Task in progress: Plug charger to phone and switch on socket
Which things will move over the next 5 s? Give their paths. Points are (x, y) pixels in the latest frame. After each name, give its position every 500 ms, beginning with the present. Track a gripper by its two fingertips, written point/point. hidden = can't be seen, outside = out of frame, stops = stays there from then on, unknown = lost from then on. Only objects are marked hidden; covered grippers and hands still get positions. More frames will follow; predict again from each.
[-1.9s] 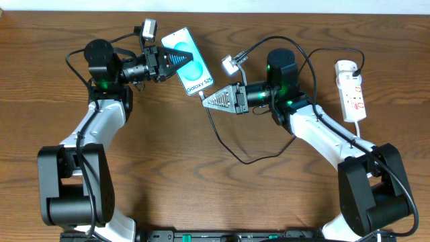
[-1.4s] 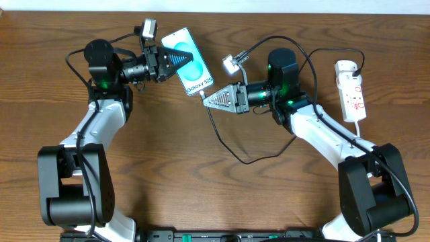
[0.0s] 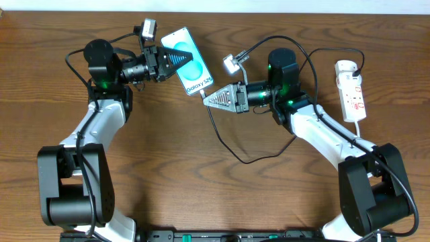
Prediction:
Galaxy S25 phone: (187, 61) (187, 61) (187, 61) (187, 61) (187, 60) (187, 59) (185, 57) (180, 56) (180, 56) (183, 57) (184, 57)
robot's left gripper: (192, 57)/(192, 56) (192, 57)/(192, 56) (192, 56)/(192, 56) (192, 56)/(192, 56) (192, 56)/(192, 56) (192, 56)/(192, 55) (189, 52)/(189, 51) (184, 51)/(184, 50) (184, 51)/(184, 50) (188, 52)/(188, 51) (188, 52)/(188, 51)

